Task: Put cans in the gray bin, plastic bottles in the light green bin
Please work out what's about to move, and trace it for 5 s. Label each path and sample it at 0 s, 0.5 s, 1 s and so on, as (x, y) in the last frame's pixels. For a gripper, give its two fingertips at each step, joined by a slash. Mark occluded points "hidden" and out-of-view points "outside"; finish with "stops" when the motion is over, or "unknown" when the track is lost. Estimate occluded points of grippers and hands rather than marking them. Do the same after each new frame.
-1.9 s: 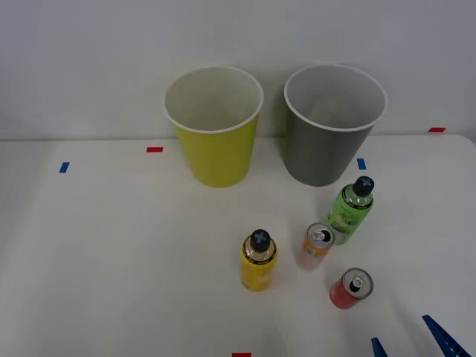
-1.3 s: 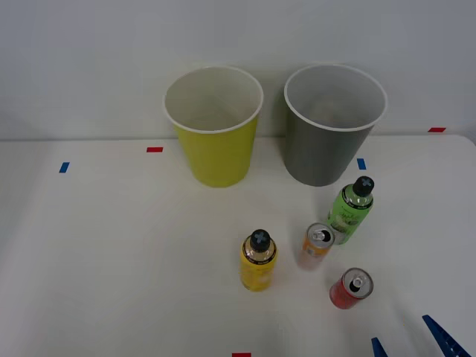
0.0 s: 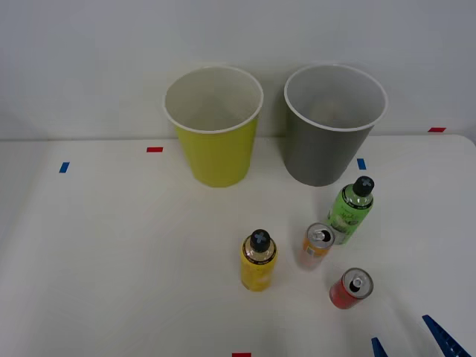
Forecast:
robot's right gripper: (378, 344)/(425, 323) (378, 344)/(425, 323) (382, 342)/(428, 326) (379, 339)/(435, 321) (351, 323)/(401, 303) (346, 317)/(395, 297) (332, 300)/(378, 281) (328, 285)/(372, 266) (328, 286)/(371, 266) (321, 284)/(364, 264) (322, 280)/(365, 260)

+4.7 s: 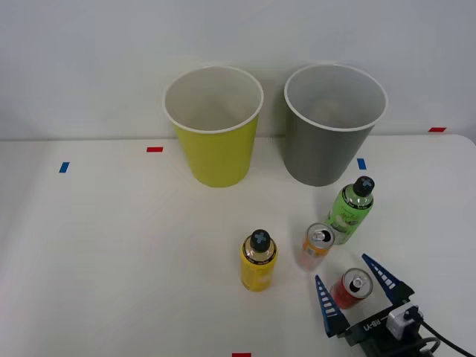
red soda can: (351, 289) (354, 287) (357, 286) (358, 281) (374, 286) (400, 286) (404, 240) (388, 156) (368, 69) (360, 35) (356, 35)
robot's right gripper: (320, 280)/(363, 260) (322, 280)/(365, 260) (335, 275)/(357, 264) (348, 269)/(349, 269) (364, 275)/(366, 274) (390, 276)/(392, 275) (396, 231)/(397, 230) (381, 144)/(382, 144) (361, 55)/(363, 56) (352, 23)/(354, 23) (352, 29)/(354, 29)

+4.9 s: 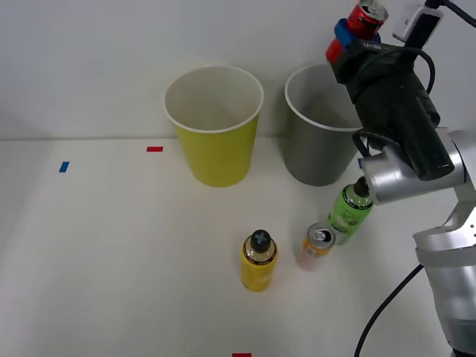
red soda can: (356, 32) (355, 42) (356, 41) hidden hidden hidden hidden hidden hidden hidden hidden
robot's right gripper: (352, 22)/(353, 22) (351, 34)/(353, 35) (345, 33)/(361, 34) (328, 32)/(379, 35) (328, 31)/(379, 34) (330, 30)/(381, 34) (336, 27)/(387, 30) (371, 48)/(421, 54) (419, 119)/outside (435, 196)/outside (429, 260)/outside

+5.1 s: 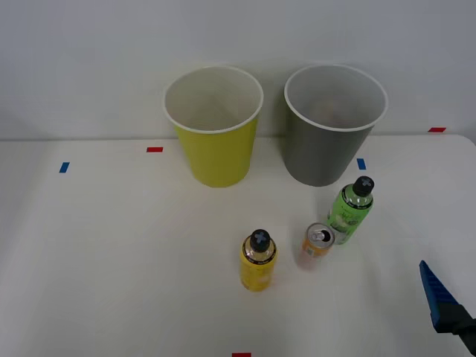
robot's right gripper: (428, 267)/outside (423, 316)/outside (431, 345)/outside (415, 345)/(464, 338) (415, 346)/(461, 336) (401, 346)/(447, 337) (401, 347)/(447, 339) (400, 345)/(446, 337) (394, 339)/(438, 331) (393, 336)/(434, 325) (392, 336)/(433, 325)

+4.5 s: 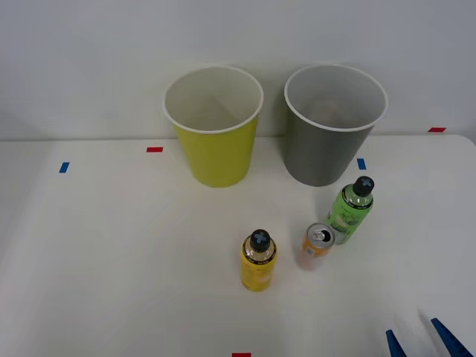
robot's right gripper: (393, 336)/(434, 325) (392, 337)/(434, 325) (394, 338)/(436, 325) (394, 338)/(436, 323) (400, 340)/(448, 319) (399, 342)/(451, 322) stops

